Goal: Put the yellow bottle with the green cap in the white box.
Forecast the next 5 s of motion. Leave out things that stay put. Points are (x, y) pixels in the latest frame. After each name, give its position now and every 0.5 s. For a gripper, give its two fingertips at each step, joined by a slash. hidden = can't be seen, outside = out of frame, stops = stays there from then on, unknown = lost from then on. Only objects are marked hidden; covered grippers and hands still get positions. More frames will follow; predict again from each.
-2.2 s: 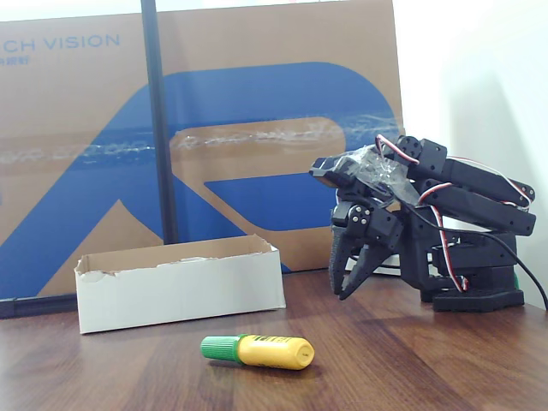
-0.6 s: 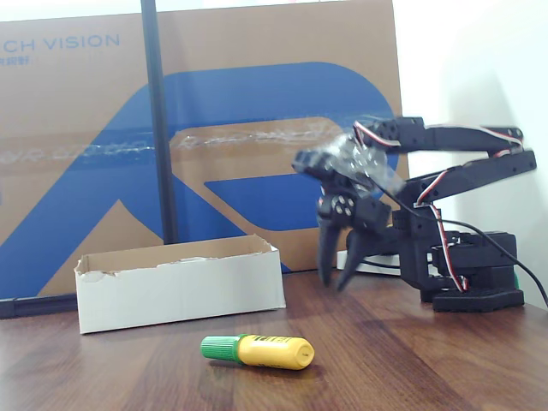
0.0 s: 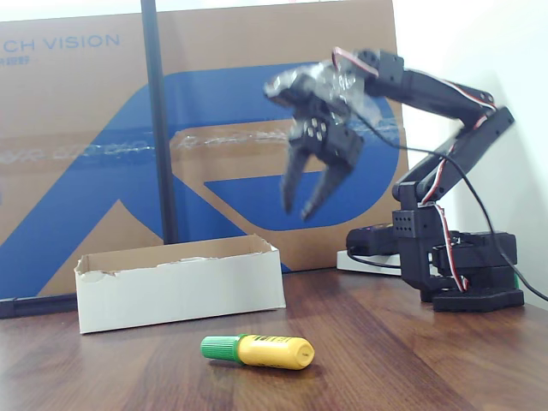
black robot gripper: (288, 212)/(304, 219) (299, 246)/(318, 249) (297, 275)/(319, 276) (272, 298)/(300, 297) (247, 321)/(281, 319) (261, 327)/(295, 321) (275, 334)/(310, 323) (289, 340)/(325, 325) (276, 301)/(287, 301) (278, 307)/(287, 308) (285, 323)/(295, 323)

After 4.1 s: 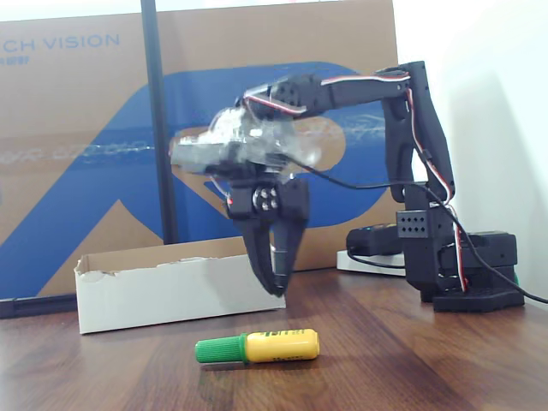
yellow bottle with green cap: (259, 347) (259, 347) (259, 347) (258, 347) (257, 350) (255, 352) (253, 355) (252, 355) (251, 356) (249, 357) (245, 358)
black robot gripper: (273, 294)/(280, 296) (280, 310)/(289, 311) (286, 327)/(297, 326) (290, 341)/(303, 339) (285, 344)/(298, 342) (280, 347)/(293, 345) (277, 351)/(289, 348) (282, 355)/(293, 352) (287, 358)/(297, 356) (280, 358)/(290, 356) (265, 356)/(275, 354)

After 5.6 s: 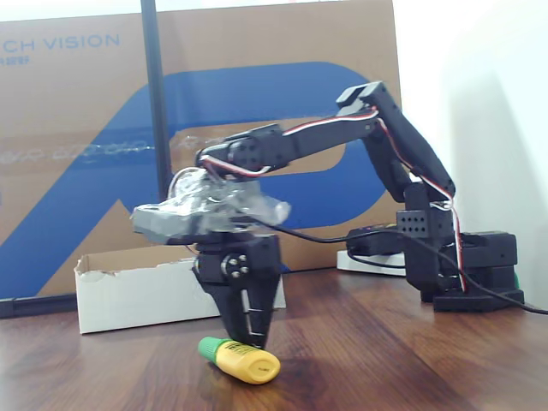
yellow bottle with green cap: (241, 360) (233, 361) (225, 362) (222, 362) (222, 362) (222, 362) (221, 363) (221, 363) (243, 354) (248, 316) (248, 271)
black robot gripper: (247, 354)/(258, 352) (227, 347)/(251, 343) (207, 340)/(245, 334) (211, 331)/(254, 324) (232, 320)/(272, 312) (234, 323)/(274, 315) (222, 336)/(263, 327) (211, 349)/(253, 340) (231, 366)/(267, 351) (236, 335)/(269, 320) (238, 291)/(268, 277)

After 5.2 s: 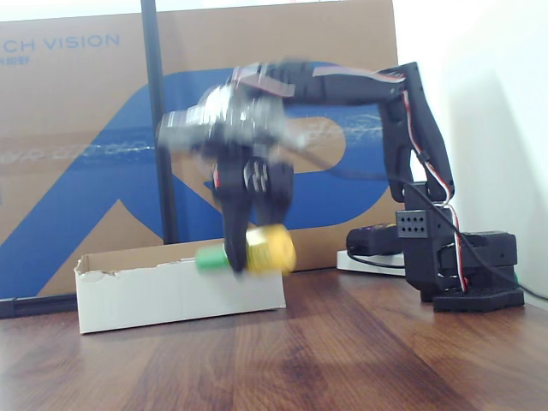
yellow bottle with green cap: (248, 253) (241, 232) (234, 211) (223, 198) (198, 220) (179, 238) hidden hidden hidden hidden hidden
black robot gripper: (238, 273)/(268, 260) (229, 246)/(255, 243) (220, 219)/(242, 225) (208, 203)/(227, 215) (184, 226)/(204, 237) (165, 245)/(185, 254) (173, 239)/(193, 247) (215, 202)/(225, 208) (252, 207)/(256, 212) (282, 277)/(285, 283) (306, 284)/(310, 289)

